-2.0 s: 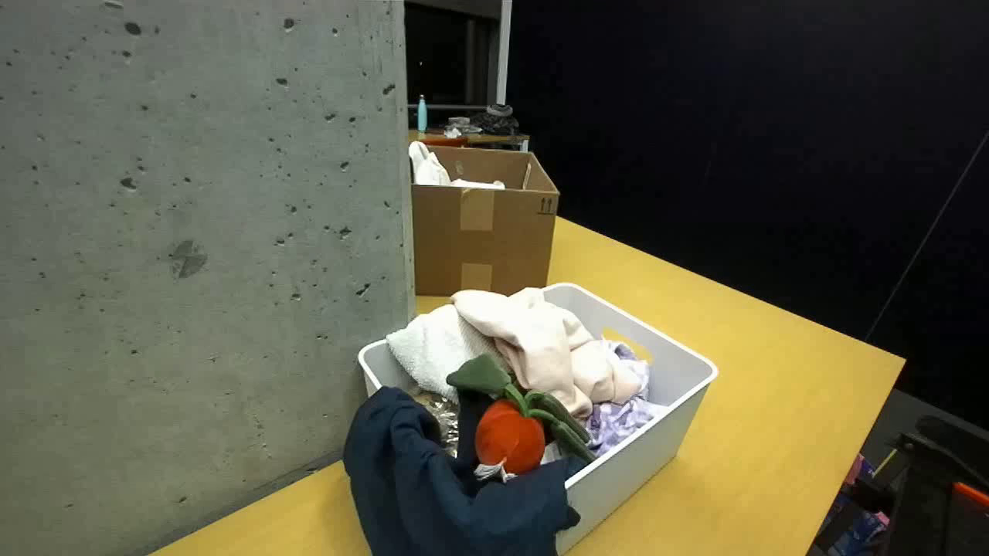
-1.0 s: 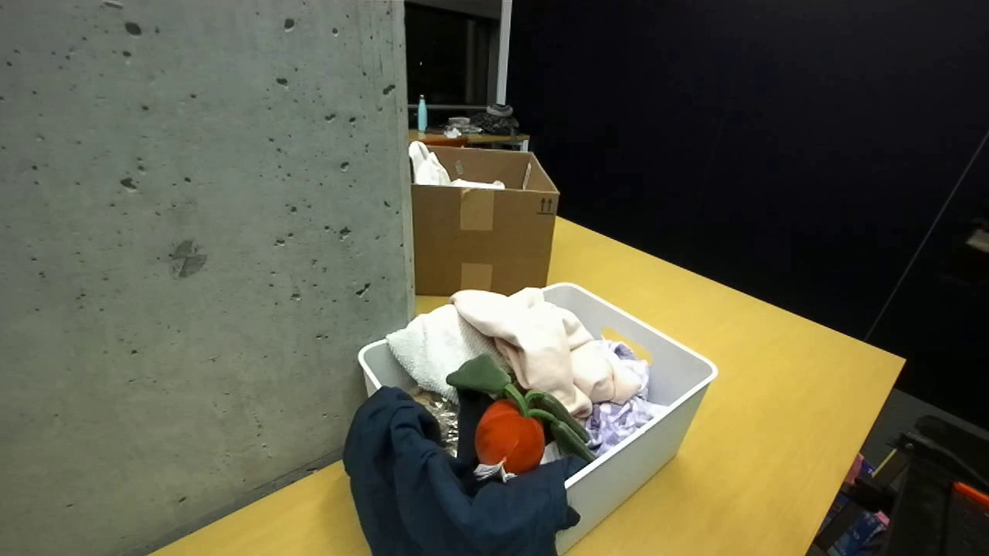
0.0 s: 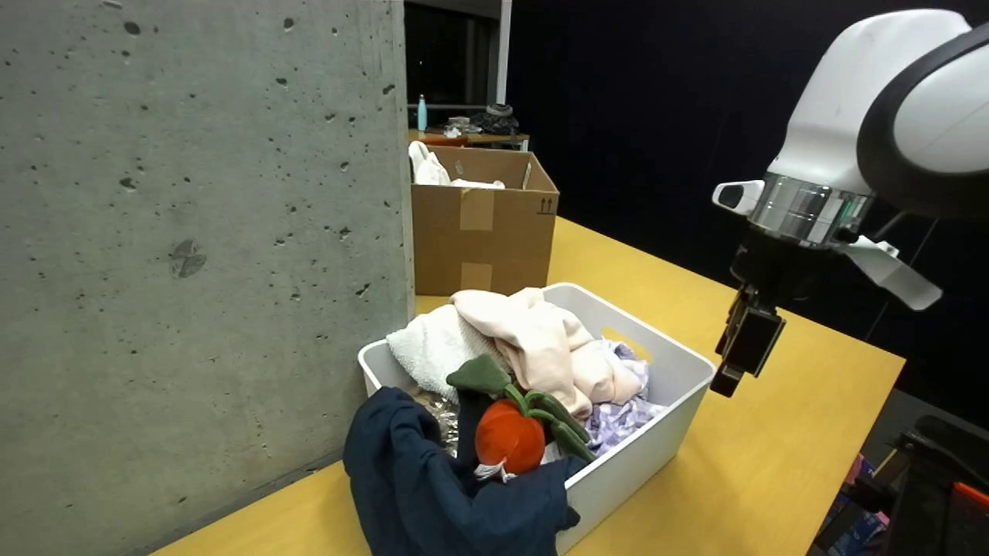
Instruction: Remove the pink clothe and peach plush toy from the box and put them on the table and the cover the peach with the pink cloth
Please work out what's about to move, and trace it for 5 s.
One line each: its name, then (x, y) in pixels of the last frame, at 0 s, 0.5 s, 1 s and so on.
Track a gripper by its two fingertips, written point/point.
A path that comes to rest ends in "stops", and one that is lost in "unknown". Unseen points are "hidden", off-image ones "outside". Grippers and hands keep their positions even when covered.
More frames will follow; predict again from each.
pink cloth: (546, 346) (546, 346) (546, 346) (541, 351) (541, 358) (544, 358) (571, 331) (607, 302) (651, 282) (706, 286) (729, 309)
gripper: (724, 355)/(721, 390) (660, 317)/(650, 351) (598, 312)/(581, 343) (571, 343)/(553, 377) (569, 379)/(557, 405) (565, 375)/(556, 392) (586, 321)/(584, 323) (659, 232)/(657, 234) (713, 207)/(710, 208) (782, 205)/(779, 206) (819, 263)/(816, 263)

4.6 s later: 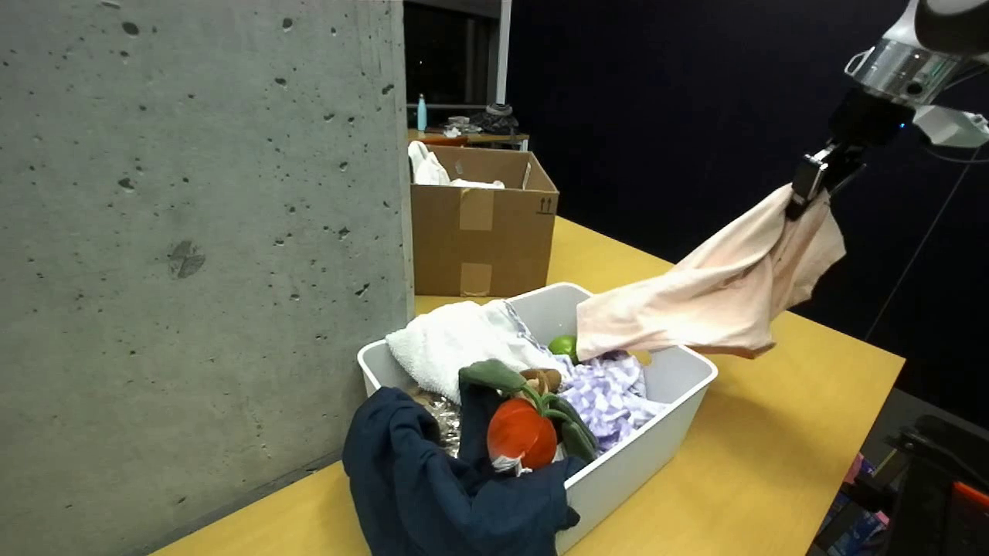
pink cloth: (717, 287) (732, 315) (748, 342) (762, 368) stops
peach plush toy with green leaves: (525, 425) (525, 425) (525, 425) (525, 425) (525, 425) (525, 425) (525, 425) (522, 428) (517, 423) (526, 375) (583, 336)
gripper: (794, 216)/(791, 216) (824, 270)/(821, 270) (829, 276)/(813, 278) (801, 256)/(768, 261) (770, 274)/(736, 285) (692, 322)/(657, 346) (625, 369)/(589, 404) (556, 404)/(517, 448) (528, 421)/(507, 444) (531, 368)/(524, 373) (604, 258)/(598, 260)

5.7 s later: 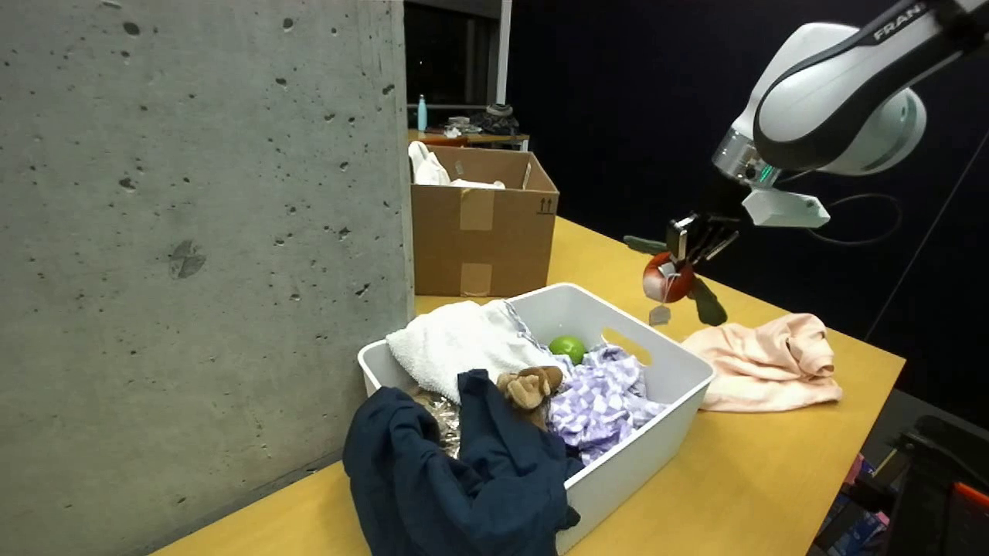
peach plush toy with green leaves: (672, 280) (662, 295) (651, 313) (644, 327) stops
gripper: (677, 274)/(671, 275) (657, 301)/(651, 301) (662, 303)/(649, 303) (679, 306)/(646, 306) (728, 327)/(689, 329) (757, 348)/(713, 355) (764, 383)/(719, 393) (750, 403)/(707, 414) (742, 396)/(701, 408) (715, 402)/(691, 408) (703, 408)/(702, 409)

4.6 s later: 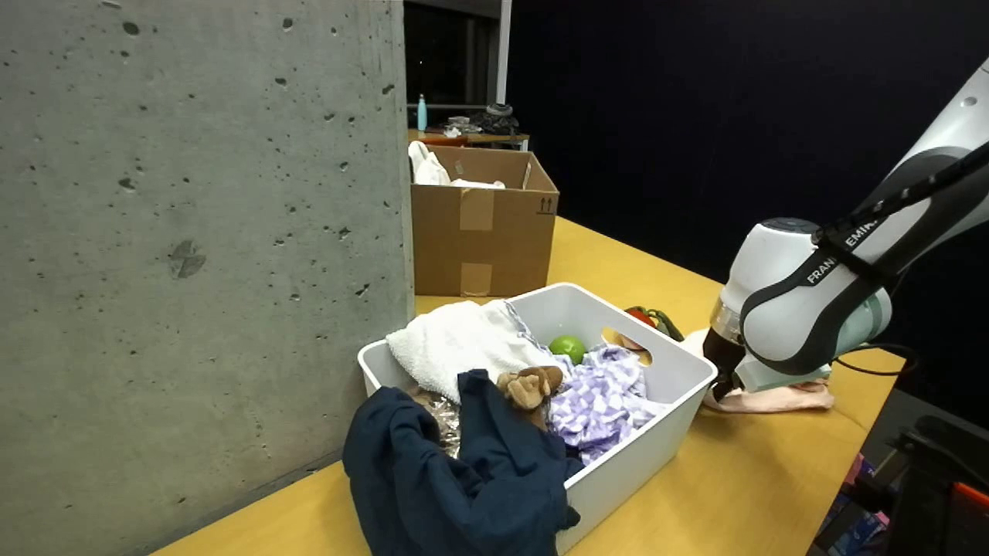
pink cloth: (754, 371) (756, 373) (759, 369) (732, 373) (703, 360) (693, 348) (696, 350) (696, 354) (690, 365) (690, 373) (693, 382)
gripper: (711, 403)/(691, 408) (708, 408)/(708, 408) (721, 361)/(721, 361) (688, 330)/(688, 330) (676, 279)/(676, 279) (680, 208)/(680, 208) (713, 212)/(713, 212) (703, 226)/(703, 226) (671, 232)/(671, 232) (670, 267)/(670, 267) (678, 301)/(673, 302)

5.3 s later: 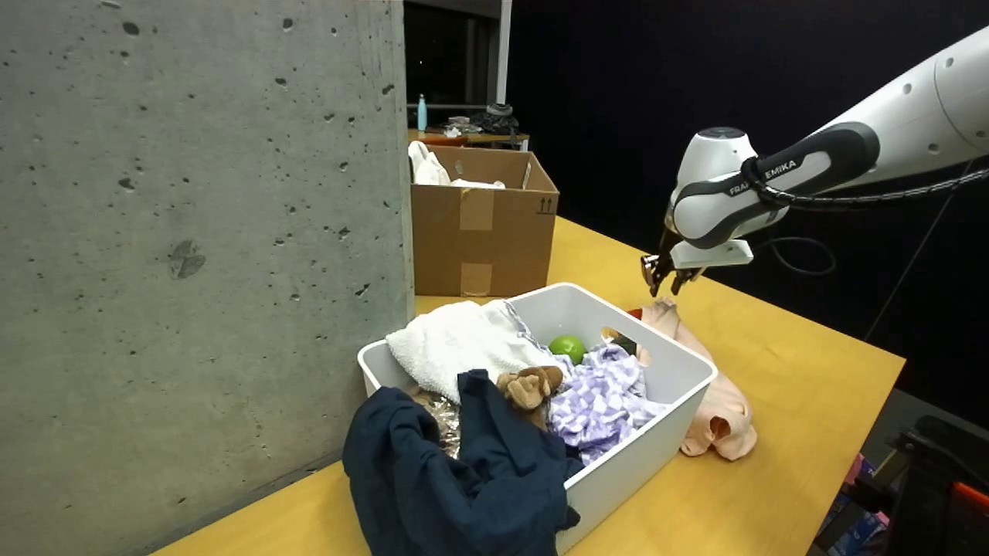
pink cloth: (695, 388) (695, 388) (695, 388) (695, 388) (695, 388) (695, 386) (695, 384) (686, 370) (671, 348) (662, 337) (653, 313)
gripper: (674, 292)/(656, 294) (686, 292)/(647, 296) (726, 307)/(683, 311) (725, 312)/(682, 315) (697, 310)/(656, 312) (682, 319)/(646, 320) (669, 319)/(656, 320) (664, 298)/(660, 298) (647, 275)/(643, 275) (644, 259)/(641, 260) (649, 231)/(645, 231)

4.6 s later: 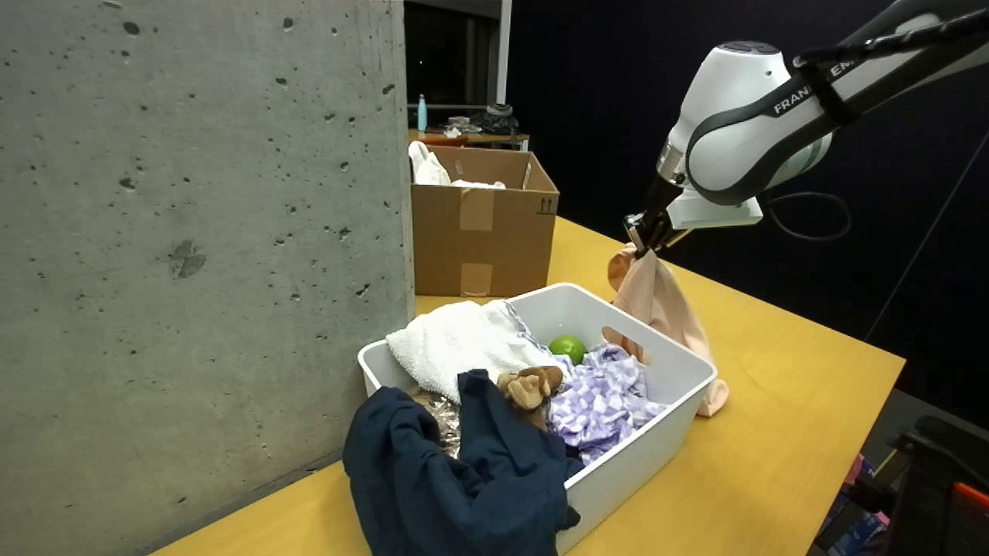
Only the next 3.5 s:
pink cloth: (661, 337) (652, 309) (655, 303) (655, 316) (656, 325) (657, 335) stops
gripper: (644, 257)/(640, 257) (652, 225)/(648, 226) (670, 210)/(666, 210) (655, 231)/(652, 231) (628, 255)/(618, 257) (648, 254)/(617, 260) (682, 261)/(643, 267) (729, 278)/(687, 284)

